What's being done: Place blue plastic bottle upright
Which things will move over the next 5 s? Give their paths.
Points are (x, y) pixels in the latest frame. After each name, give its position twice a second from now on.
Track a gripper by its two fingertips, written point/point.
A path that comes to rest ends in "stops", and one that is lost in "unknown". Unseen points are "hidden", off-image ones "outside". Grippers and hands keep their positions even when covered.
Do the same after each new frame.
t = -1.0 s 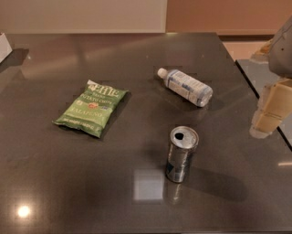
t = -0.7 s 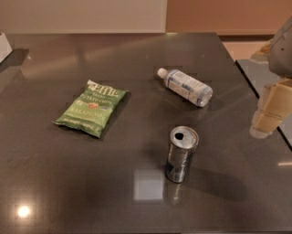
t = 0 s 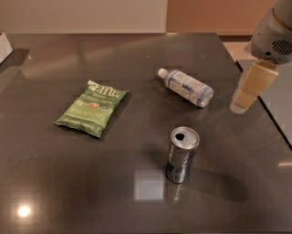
clear plastic bottle with blue and white label: (187, 88) (187, 88) (187, 88) (187, 88) (187, 88) (187, 88) (187, 88) (187, 87) (188, 85) (184, 78) (181, 68)
robot gripper: (237, 110)/(245, 51) (217, 92)/(235, 49) (196, 83)/(218, 50) (185, 82)/(209, 55) (177, 85)/(203, 60) (171, 89)/(198, 65) (169, 93)/(196, 69) (171, 94)/(193, 74) (175, 90)/(188, 78) (172, 84)/(184, 72) (168, 75)/(179, 64)

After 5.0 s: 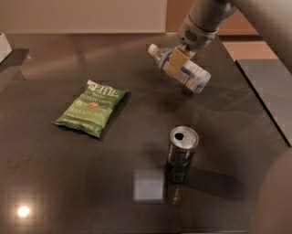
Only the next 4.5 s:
clear plastic bottle with blue and white label: (181, 68) (178, 59) (178, 54) (177, 53) (177, 56) (178, 59) (179, 63) (180, 66) (180, 69) (180, 70)
robot gripper: (168, 75)/(179, 64) (166, 65)/(177, 54) (166, 59)/(175, 48) (166, 58)/(174, 46) (167, 60)/(175, 48) (168, 64)/(177, 52) (169, 68)/(178, 56) (171, 71)/(180, 60) (170, 75)/(180, 63) (170, 75)/(182, 63)

